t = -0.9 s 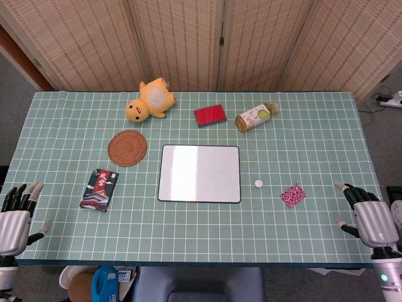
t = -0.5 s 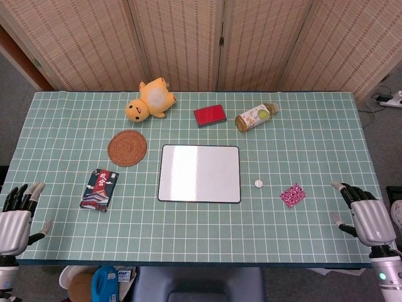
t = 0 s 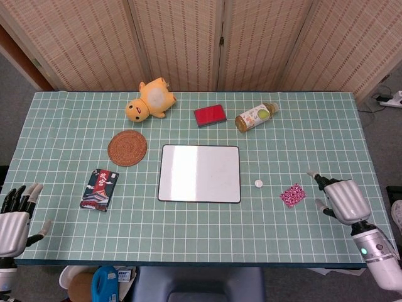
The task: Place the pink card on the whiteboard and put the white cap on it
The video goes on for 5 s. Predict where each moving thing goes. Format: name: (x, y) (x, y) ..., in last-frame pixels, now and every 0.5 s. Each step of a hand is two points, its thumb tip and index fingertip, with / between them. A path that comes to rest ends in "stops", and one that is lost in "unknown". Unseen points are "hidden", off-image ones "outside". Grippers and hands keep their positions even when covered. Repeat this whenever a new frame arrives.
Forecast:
pink patterned card: (293, 196) (293, 196) (293, 196) (293, 196) (293, 196) (294, 196) (295, 197) (290, 194) (261, 186) (224, 182) (210, 178)
left robot hand: (50, 221)/(41, 184) (46, 225)/(36, 187) (45, 226)/(37, 190) (45, 227)/(37, 191) (45, 227)/(37, 191) (46, 226)/(38, 191) (46, 226)/(38, 191) (46, 226)/(38, 190) (45, 227)/(37, 189) (42, 228)/(32, 192) (39, 231)/(27, 194)
right robot hand: (317, 200)/(308, 172) (308, 204)/(296, 177) (300, 207)/(287, 184) (299, 207)/(286, 187) (300, 206)/(287, 187) (301, 205)/(288, 187) (301, 204)/(289, 187) (297, 201)/(285, 184) (268, 193)/(256, 177) (230, 187)/(218, 172) (221, 183)/(207, 166)

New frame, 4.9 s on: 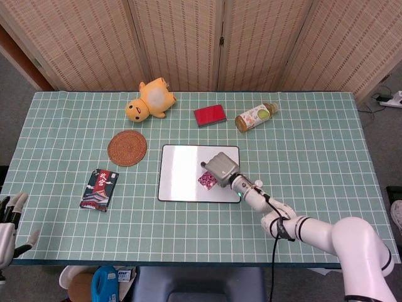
small white cap: (259, 184) hidden hidden (259, 184) (259, 184) (259, 184) (255, 182) (229, 178) (215, 176) stops
right robot hand: (217, 182)/(203, 166) (239, 184)/(226, 167) (256, 186)/(243, 169) (262, 188)/(249, 173) (262, 188)/(250, 176) (261, 187)/(251, 179) (258, 186)/(249, 176) (232, 182)/(223, 172) (218, 180)/(210, 170) (218, 178)/(205, 164) (249, 172)/(238, 155)

